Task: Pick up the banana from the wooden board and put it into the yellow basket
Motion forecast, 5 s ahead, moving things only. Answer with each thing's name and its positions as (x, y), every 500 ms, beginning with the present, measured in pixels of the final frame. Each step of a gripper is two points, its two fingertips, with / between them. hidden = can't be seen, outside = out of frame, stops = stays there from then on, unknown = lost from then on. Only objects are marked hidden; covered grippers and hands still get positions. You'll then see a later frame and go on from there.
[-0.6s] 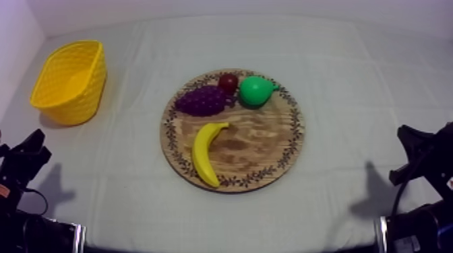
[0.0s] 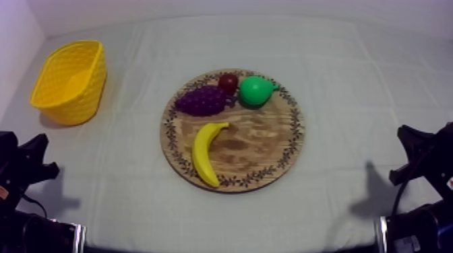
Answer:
robot's left gripper: (46, 138)/(46, 138) (47, 121)/(47, 121) (48, 58)/(48, 58) (121, 68)/(121, 68) (151, 112)/(151, 112) (152, 125)/(170, 125) (145, 134)/(190, 138) (153, 134)/(198, 137) (166, 138)/(213, 141) (172, 153)/(214, 158) (187, 160)/(212, 164)

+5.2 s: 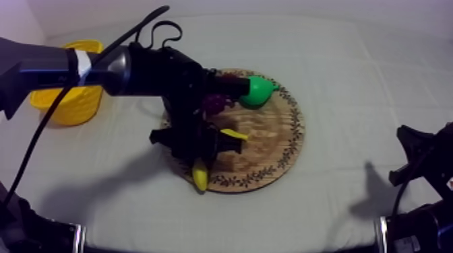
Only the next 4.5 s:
yellow banana: (212, 153) (211, 126) (138, 52) (71, 40) (64, 69) (69, 78) (74, 86) stops
robot's left gripper: (191, 160)/(209, 164) (190, 137)/(209, 140) (120, 74)/(139, 72) (59, 60)/(74, 54) (54, 84)/(68, 79) (61, 93)/(74, 87) (62, 94)/(77, 88) (76, 76)/(76, 76) (55, 88)/(55, 88) (52, 137)/(53, 137)

